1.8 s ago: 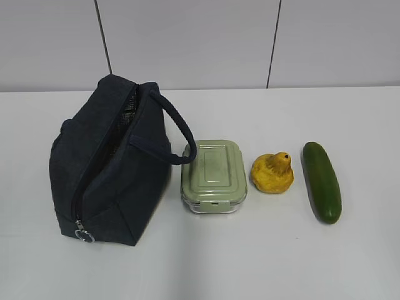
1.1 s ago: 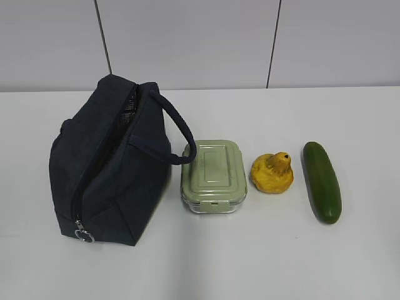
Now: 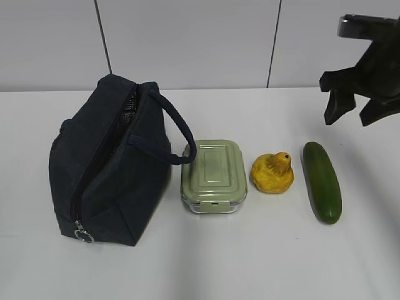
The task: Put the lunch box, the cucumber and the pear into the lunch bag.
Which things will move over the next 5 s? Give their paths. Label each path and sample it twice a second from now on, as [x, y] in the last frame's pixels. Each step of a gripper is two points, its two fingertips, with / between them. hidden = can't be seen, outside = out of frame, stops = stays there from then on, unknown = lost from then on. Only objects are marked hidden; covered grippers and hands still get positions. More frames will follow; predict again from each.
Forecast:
green cucumber: [323, 182] [323, 182] [323, 182] [323, 180] [322, 172] [320, 165] [320, 159] [311, 129] [230, 86] [129, 55] [117, 69]
robot's left gripper: outside outside outside outside outside [23, 140]/[39, 140] [55, 147]/[70, 147] [68, 154]/[69, 154] [71, 148]/[71, 148] stops
robot's right gripper: [327, 121]/[358, 122] [307, 146]/[335, 146] [303, 168]/[330, 168] [303, 167]/[325, 167] [303, 156]/[325, 156] [299, 150]/[321, 151] [300, 148]/[322, 149] [295, 121]/[317, 123] [231, 55]/[252, 60] outside/[129, 0] [100, 51]/[123, 49]

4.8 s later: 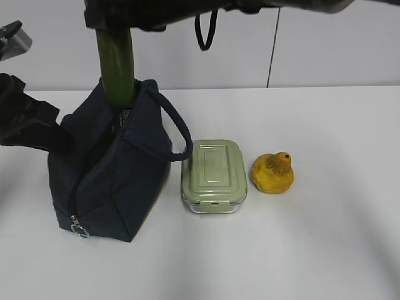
green cucumber: [116, 60] [119, 82] [126, 109] hidden hidden hidden hidden hidden hidden hidden hidden
yellow pear: [273, 173] [273, 173] [273, 173] [273, 173] [273, 173] [273, 173] [272, 172] [271, 166] [197, 82] [116, 77] [124, 99]
robot's right gripper: [95, 19]/[122, 19] [101, 71]/[124, 66] [96, 84]/[128, 76] [167, 53]/[196, 53] [264, 115]/[293, 112] [263, 159]/[292, 154] [270, 170]/[289, 165] [272, 161]/[285, 158] [216, 77]/[230, 74] [127, 73]/[141, 69] [138, 119]/[151, 113]

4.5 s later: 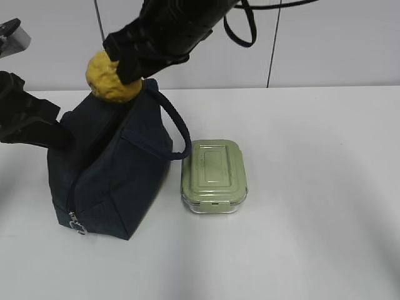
yellow pear: [113, 77] [124, 100] [133, 119] hidden hidden hidden hidden hidden hidden hidden hidden
robot's right gripper: [126, 75]/[141, 71] [139, 119]/[151, 112] [144, 117]/[156, 111] [125, 112]/[150, 103] [156, 64]/[184, 56] [231, 119]/[251, 119] [258, 133]/[268, 145] [248, 156]/[258, 170] [239, 149]/[249, 161] [230, 161]/[243, 176] [217, 168]/[229, 180]

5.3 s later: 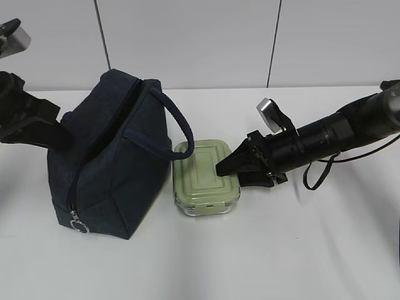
green-lidded lunch box: [206, 178] [214, 175] [230, 130] [201, 78] [164, 71] [142, 68] [103, 62] [151, 115] [132, 137] [119, 147] hidden
robot's left gripper: [72, 144]/[72, 144] [72, 144]/[72, 144] [72, 144]/[72, 144] [72, 144]/[72, 144] [72, 143]/[72, 143] [71, 137]/[71, 137] [71, 136]/[71, 136] [72, 135]/[72, 135] [79, 136]/[79, 136] stops
robot's right gripper: [219, 171]/[229, 181] [227, 169]/[235, 178] [249, 134]/[258, 143] [242, 55]/[251, 67] [162, 52]/[178, 67] [159, 59]/[179, 74] [122, 49]/[145, 65] [161, 104]/[184, 112] [137, 122]/[159, 131] [117, 122]/[145, 130] [111, 98]/[144, 103]

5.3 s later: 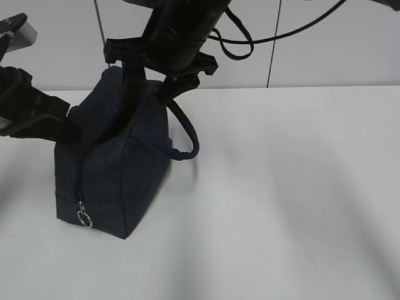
navy lunch bag: [112, 153] [118, 151] [123, 150] [135, 148] [168, 152] [190, 157] [191, 160] stops
robot's left gripper: [79, 137]/[79, 137] [79, 137]/[79, 137] [80, 137]/[80, 137] [112, 133]/[112, 133] [124, 135]/[124, 135] [141, 133]/[142, 133] [129, 127]/[145, 128] [106, 122]/[122, 128] [86, 126]/[103, 135] [92, 141]/[105, 151] [92, 188]/[100, 204]
robot's right gripper: [129, 96]/[161, 98] [130, 101]/[161, 104] [168, 117]/[169, 117] [184, 108]/[184, 108] [210, 123]/[210, 123] [217, 122]/[220, 122] [199, 114]/[232, 108] [209, 107]/[244, 98] [182, 229]/[218, 199] [150, 267]/[177, 239] [137, 250]/[162, 230]

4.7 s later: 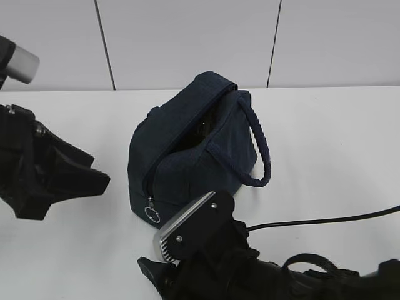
robot's left gripper: [96, 171]/[106, 185] [91, 191]/[98, 207] stops
robot's right gripper: [144, 265]/[169, 241] [141, 246]/[166, 228] [143, 241]/[168, 225] [143, 241]/[168, 225] [144, 240]/[169, 224] [146, 239]/[171, 224] [151, 233]/[176, 219] [157, 232]/[181, 218] [148, 235]/[169, 221] [154, 228]/[166, 221] [161, 227]/[161, 227]

